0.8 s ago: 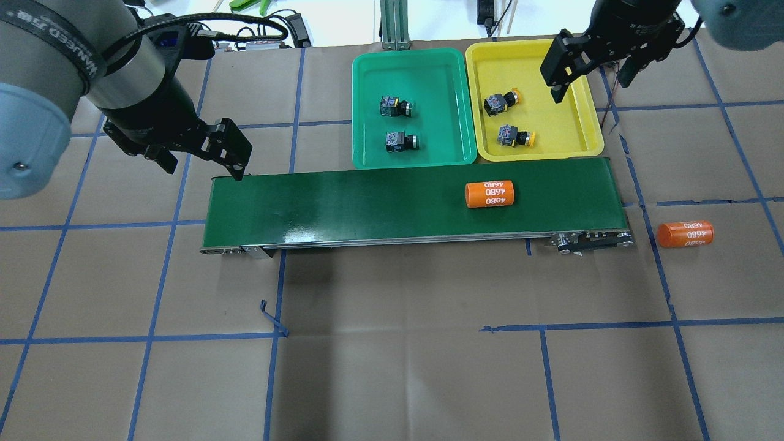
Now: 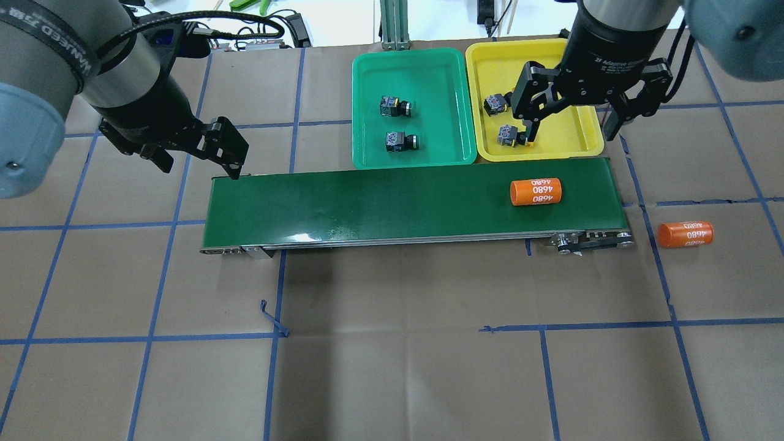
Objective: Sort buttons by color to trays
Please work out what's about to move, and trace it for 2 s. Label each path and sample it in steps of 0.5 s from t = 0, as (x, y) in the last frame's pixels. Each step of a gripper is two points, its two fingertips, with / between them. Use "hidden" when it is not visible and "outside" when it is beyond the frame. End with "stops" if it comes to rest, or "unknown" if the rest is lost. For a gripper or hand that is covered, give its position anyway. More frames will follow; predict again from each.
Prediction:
orange cylinder with white lettering: (535, 191) (560, 190) (586, 189) (608, 187) (664, 197)
robot's right gripper: (535, 134)/(606, 133) (552, 125)/(621, 124) (553, 129)/(622, 129) (548, 140)/(617, 141) (549, 139)/(618, 140)

